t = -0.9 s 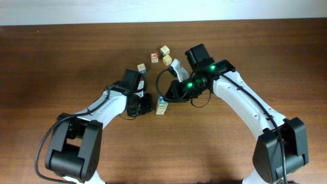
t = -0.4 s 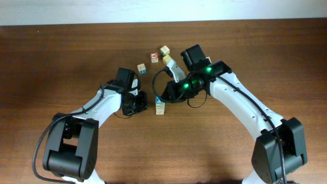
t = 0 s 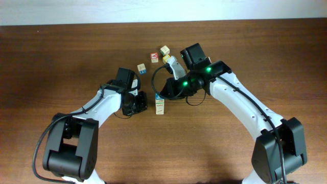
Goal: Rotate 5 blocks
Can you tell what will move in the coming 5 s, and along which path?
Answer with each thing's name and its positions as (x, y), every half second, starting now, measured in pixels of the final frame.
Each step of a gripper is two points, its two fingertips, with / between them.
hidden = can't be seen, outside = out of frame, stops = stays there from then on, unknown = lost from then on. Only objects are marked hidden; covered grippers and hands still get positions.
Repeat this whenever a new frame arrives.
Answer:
robot's left gripper: (145, 107)/(145, 107) (144, 108)/(144, 108) (144, 108)/(144, 108) (144, 108)/(144, 108) (144, 107)/(144, 107) (144, 107)/(144, 107) (120, 93)/(120, 93) (92, 71)/(119, 73) stops
robot's right gripper: (161, 96)/(161, 96) (161, 97)/(161, 97) (162, 98)/(162, 98) (163, 98)/(163, 98) (160, 99)/(160, 99) (160, 97)/(160, 97) (176, 76)/(180, 76) (219, 63)/(247, 62) (237, 60)/(271, 59) (239, 48)/(274, 45) (244, 60)/(281, 51)

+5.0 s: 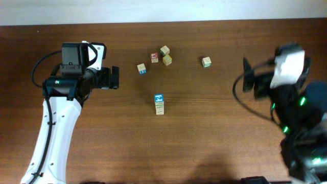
robot's left gripper: (91, 71)/(118, 73) (91, 71)/(118, 73) (91, 71)/(118, 74) (91, 71)/(118, 74) (91, 71)/(118, 73) (79, 73)/(109, 79) (81, 108)/(110, 112) (82, 114)/(111, 118) stops
robot's right gripper: (244, 60)/(281, 51) (232, 105)/(262, 99) (226, 115)/(253, 108) stops

